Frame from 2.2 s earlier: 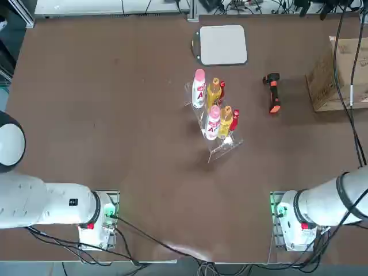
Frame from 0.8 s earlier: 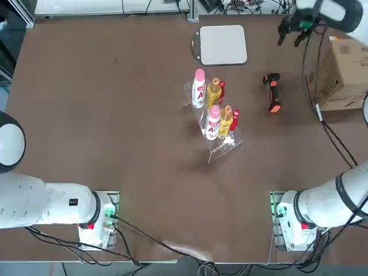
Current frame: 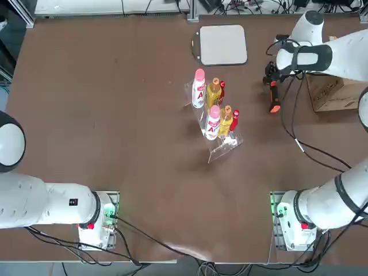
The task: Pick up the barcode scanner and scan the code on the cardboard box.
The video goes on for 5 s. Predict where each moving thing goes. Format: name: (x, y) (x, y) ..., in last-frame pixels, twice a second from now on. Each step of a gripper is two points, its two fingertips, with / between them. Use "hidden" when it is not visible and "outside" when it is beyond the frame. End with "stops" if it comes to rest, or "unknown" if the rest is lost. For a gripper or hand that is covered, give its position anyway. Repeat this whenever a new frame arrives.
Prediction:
black and orange barcode scanner: (273, 92) (273, 92) (273, 92) (273, 92) (274, 93) (277, 84) (288, 72) (322, 54) (345, 48) (356, 56) (358, 57)
right gripper: (266, 83)/(281, 82) (266, 86)/(281, 85) (267, 89)/(281, 88) (266, 91)/(279, 90) (268, 92)/(278, 91) (271, 83)/(280, 82) (281, 72)/(291, 71) (314, 53)/(325, 53) (336, 47)/(349, 49) (347, 56)/(360, 57) (350, 57)/(363, 59)

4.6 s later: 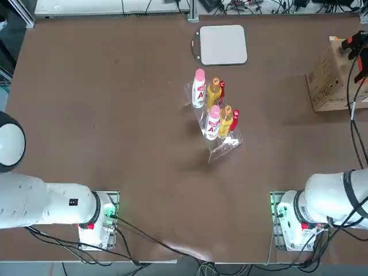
black and orange barcode scanner: (358, 57) (358, 57) (358, 56) (358, 55) (353, 54) (330, 54) (297, 69) (279, 90) (273, 98) stops
right gripper: (350, 58)/(363, 59) (350, 57)/(363, 58) (350, 57)/(363, 58) (350, 56)/(363, 57) (344, 55)/(357, 57) (321, 54)/(333, 55) (290, 68)/(300, 68) (272, 89)/(282, 89) (267, 98)/(276, 97) (265, 97)/(276, 96) (264, 95)/(277, 94)

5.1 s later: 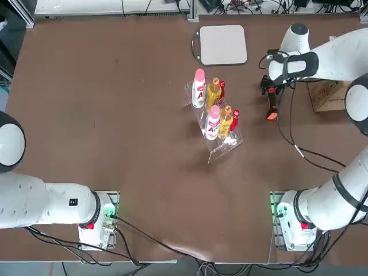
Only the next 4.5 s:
right gripper: (263, 94)/(277, 94) (270, 71)/(286, 71) outside outside outside (328, 7)/(349, 10) (321, 12)/(342, 15) (320, 12)/(342, 15) (318, 12)/(339, 14) (317, 12)/(338, 14)

